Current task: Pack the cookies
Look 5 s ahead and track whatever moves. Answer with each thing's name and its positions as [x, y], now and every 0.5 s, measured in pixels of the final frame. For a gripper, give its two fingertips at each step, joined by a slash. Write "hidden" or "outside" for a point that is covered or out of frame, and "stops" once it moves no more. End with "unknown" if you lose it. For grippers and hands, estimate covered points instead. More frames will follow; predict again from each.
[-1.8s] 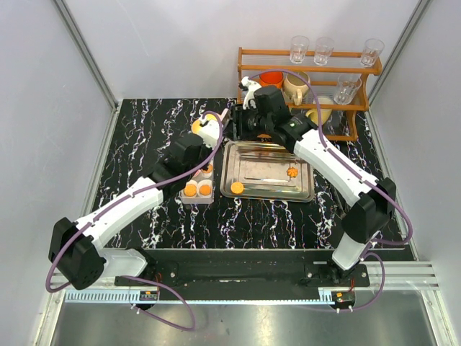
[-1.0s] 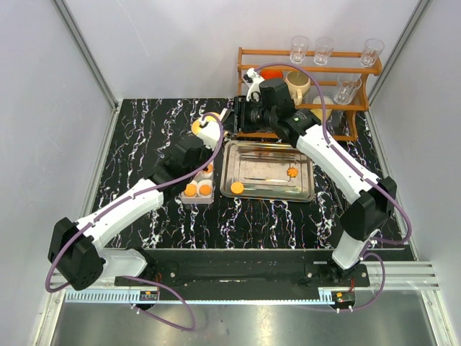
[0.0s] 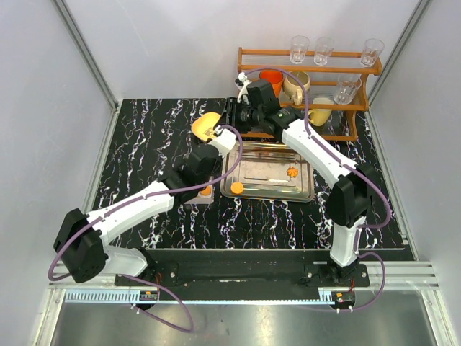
blue tin lid with rabbit picture: [216, 136] [215, 136] [215, 133] [217, 137] [207, 145] [196, 154] [192, 163] [190, 170] [189, 172] [189, 172] [193, 166]
robot's left gripper: [208, 151]/[209, 152] [205, 148]/[218, 156] [204, 151]/[224, 166] [187, 141]/[209, 157] [157, 137]/[182, 143] [146, 144]/[170, 146] [142, 146]/[166, 147] [150, 154]/[173, 155] [158, 159]/[180, 161] [162, 158]/[183, 161] [164, 159]/[184, 161]
robot's right gripper: [215, 129]/[223, 130] [213, 129]/[215, 129] [216, 126]/[218, 126] [221, 124]/[223, 124] [211, 139]/[212, 139] [202, 146]/[202, 146] [198, 153]/[199, 153] [196, 161]/[197, 162] [196, 162]/[196, 163] [196, 162]/[196, 162] [201, 157]/[202, 158]

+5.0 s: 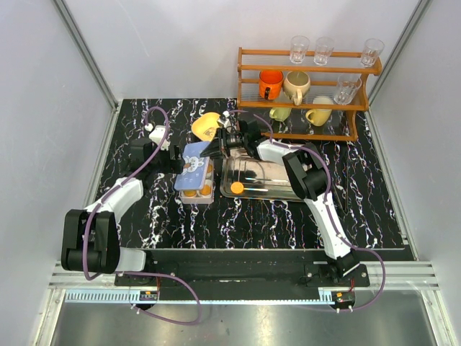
robot's left gripper: [164, 159]/[184, 161] [165, 159]/[185, 162] [168, 161]/[188, 164] [176, 160]/[194, 163] [178, 164]/[195, 167] [179, 172]/[195, 173] [178, 173]/[194, 175] [178, 176]/[194, 178] [178, 177]/[195, 180] [180, 179]/[196, 182] [180, 181]/[196, 186]
robot's right gripper: [201, 157]/[202, 157] [202, 159]/[203, 160] [203, 162]/[205, 163] [204, 163]/[206, 165] [206, 164]/[208, 166] [208, 165]/[209, 167] [208, 165]/[210, 167] [207, 164]/[210, 167] [208, 164]/[211, 167] stops

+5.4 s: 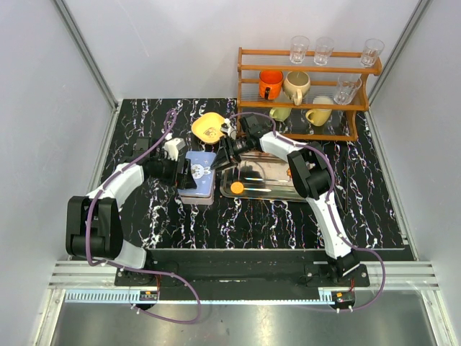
robot's left gripper: [180, 181]/[197, 186] [182, 182]/[198, 187] [181, 183]/[197, 188] [180, 183]/[196, 188] [172, 165]/[190, 170] [172, 141]/[190, 146] [173, 140]/[191, 144] [176, 139]/[193, 142] [179, 141]/[197, 144] stops
robot's right gripper: [212, 168]/[216, 171] [213, 170]/[217, 172] [214, 171]/[219, 172] [215, 168]/[220, 168] [215, 174]/[223, 166] [206, 196]/[213, 179] [204, 202]/[209, 181] [203, 204]/[206, 183] [201, 206]/[202, 187] [200, 202]/[201, 189] [199, 201]/[200, 192]

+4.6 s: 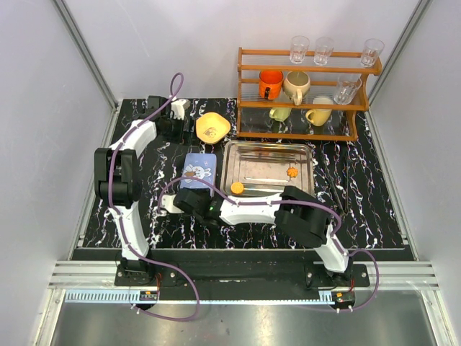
robot's left gripper: [182, 141]/[199, 144] [182, 141]/[200, 144] [184, 143]/[201, 146] [185, 145]/[202, 148] [184, 154]/[202, 157] [182, 149]/[200, 153] [179, 142]/[198, 147] [168, 142]/[188, 146] [158, 142]/[180, 146] [152, 149]/[174, 153] [146, 143]/[170, 144]
robot's right gripper: [200, 201]/[200, 190] [199, 201]/[200, 192] [199, 205]/[200, 192] [199, 201]/[199, 193] [199, 203]/[199, 197] [199, 210]/[200, 197] [203, 214]/[204, 197] [208, 192]/[214, 173] [247, 154]/[263, 141] [290, 145]/[311, 141] [314, 127]/[339, 127]

